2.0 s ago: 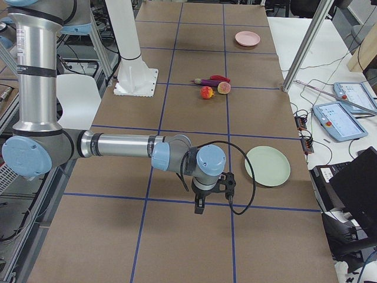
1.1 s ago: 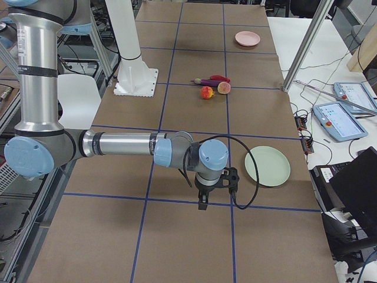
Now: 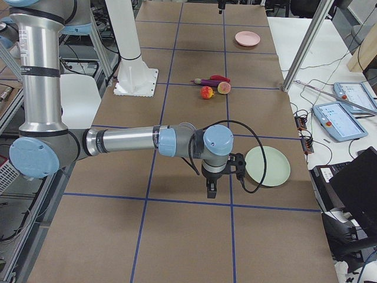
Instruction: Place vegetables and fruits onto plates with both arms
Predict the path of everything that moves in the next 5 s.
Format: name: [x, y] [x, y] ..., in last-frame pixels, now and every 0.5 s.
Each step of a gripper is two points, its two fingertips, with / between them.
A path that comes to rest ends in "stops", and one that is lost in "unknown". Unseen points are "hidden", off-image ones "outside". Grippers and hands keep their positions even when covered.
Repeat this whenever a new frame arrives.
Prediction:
red chili pepper: [220, 78] [220, 78] [220, 78] [220, 78] [220, 78] [220, 78] [220, 78] [223, 75] [234, 63] [244, 51] [251, 38]
robot's left gripper: [222, 10]/[219, 15] [221, 28]/[221, 33] [222, 53]/[222, 59] [220, 67]/[221, 73] [221, 72]/[222, 77] [219, 74]/[220, 80] [217, 77]/[217, 81] [220, 76]/[221, 78] [231, 65]/[232, 67] [241, 52]/[242, 54] [248, 38]/[249, 40]
robot's right gripper: [210, 172]/[210, 193] [210, 169]/[211, 191] [211, 168]/[212, 189] [211, 167]/[212, 189] [221, 155]/[222, 175] [231, 135]/[232, 155] [233, 124]/[234, 142] [235, 107]/[235, 124] [232, 88]/[231, 103] [221, 83]/[219, 95] [217, 80]/[215, 91]

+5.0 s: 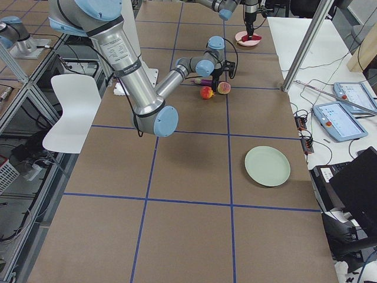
red chili pepper: [251, 38] [254, 31] [256, 27] [257, 25] [256, 25] [255, 28] [253, 32] [251, 36] stops
red pomegranate: [207, 93] [207, 93] [207, 93] [207, 93] [207, 93] [212, 91] [222, 88] [232, 84] [246, 98] [259, 118] [267, 139]
robot's left gripper: [248, 38]/[249, 41] [251, 30]/[252, 32] [252, 28]/[253, 30] [253, 25]/[254, 28] [252, 26]/[253, 28] [251, 29]/[251, 32] [249, 33]/[249, 36] [250, 32]/[250, 37] [253, 30]/[253, 39] [245, 45]/[247, 52] [233, 57]/[232, 64]
robot's right gripper: [217, 80]/[215, 91] [214, 82]/[212, 92] [212, 84]/[210, 94] [211, 85]/[208, 95] [209, 86]/[207, 96] [210, 87]/[208, 95] [219, 80]/[217, 88] [234, 79]/[232, 88] [252, 94]/[252, 104] [263, 115]/[266, 125] [268, 131]/[272, 142]

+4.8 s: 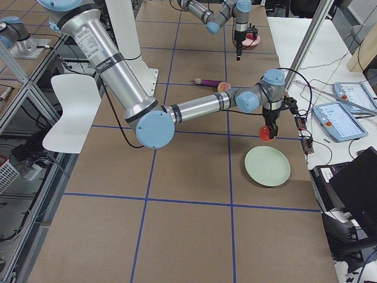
purple eggplant: [209, 83] [209, 83] [209, 83] [209, 83] [209, 83] [209, 83] [209, 83] [214, 77] [222, 69] [229, 60] [245, 39]
red pomegranate: [266, 134] [268, 147] [270, 154] [273, 159] [275, 165] [279, 167] [282, 168] stops
robot's left gripper: [238, 54]/[238, 60] [227, 60]/[225, 67] [219, 62]/[217, 68] [211, 67]/[209, 73] [205, 72]/[202, 79] [208, 77]/[204, 84] [211, 77]/[208, 85] [210, 79]/[208, 86] [209, 81]/[209, 84] [224, 66]/[224, 68] [244, 39]/[244, 42]
robot's right gripper: [267, 126]/[271, 137] [269, 140]/[273, 150] [265, 147]/[270, 157] [264, 142]/[270, 155] [264, 132]/[269, 146] [262, 122]/[266, 136] [261, 120]/[265, 134] [261, 116]/[264, 131] [261, 111]/[263, 126] [253, 94]/[252, 108] [244, 80]/[241, 92]

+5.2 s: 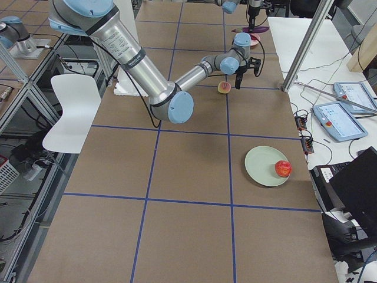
purple eggplant: [252, 30] [254, 26] [257, 21] [259, 18] [259, 17] [259, 17] [258, 19] [256, 24] [252, 32] [251, 36] [250, 38]
yellow-pink peach: [224, 88] [224, 88] [224, 88] [224, 88] [224, 88] [224, 87] [227, 82] [233, 77] [244, 72] [251, 73] [257, 75]
robot's left gripper: [248, 31]/[248, 34] [254, 22]/[254, 25] [255, 20]/[255, 23] [256, 18]/[256, 22] [256, 18]/[256, 21] [256, 18]/[256, 21] [256, 18]/[256, 21] [254, 24]/[254, 27] [249, 33]/[248, 36] [247, 34]/[246, 38] [251, 29]/[247, 38]
robot's right gripper: [241, 77]/[238, 89] [234, 76]/[231, 86] [228, 78]/[226, 88] [226, 79]/[224, 89] [225, 81]/[223, 91] [224, 82]/[221, 92] [224, 82]/[222, 90] [231, 71]/[229, 80] [242, 67]/[240, 76] [249, 66]/[247, 76] [257, 72]/[255, 82]

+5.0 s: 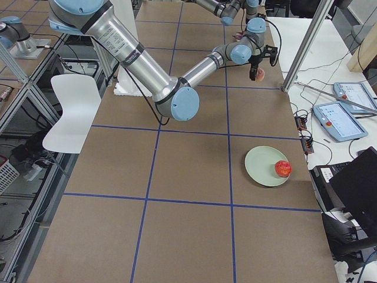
yellow-pink peach: [257, 74] [258, 99] [259, 123] [260, 147] [260, 154] [260, 161] [259, 165] [257, 165] stops
robot's left gripper: [251, 29]/[247, 38] [252, 26]/[248, 35] [250, 27]/[247, 35] [249, 28]/[247, 36] [249, 29]/[246, 37] [248, 29]/[246, 38] [248, 29]/[246, 38] [245, 24]/[242, 32] [237, 12]/[233, 18] [232, 3]/[227, 8] [226, 1]/[222, 6]
robot's right gripper: [257, 72]/[255, 82] [264, 95]/[265, 105] [260, 121]/[263, 132] [256, 141]/[261, 152] [254, 154]/[259, 164] [255, 152]/[260, 165] [258, 146]/[263, 160] [258, 141]/[261, 157] [244, 144]/[246, 162] [228, 159]/[230, 179] [219, 172]/[220, 193]

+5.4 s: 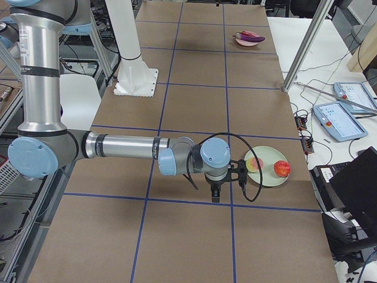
robot's left gripper: [220, 2]/[216, 7] outside/[216, 3] outside outside outside stops
robot's right gripper: [216, 175]/[216, 196] [214, 170]/[212, 191] [206, 168]/[204, 189] [200, 177]/[197, 199] [199, 180]/[195, 201] [200, 179]/[197, 201] [203, 177]/[201, 199] stops

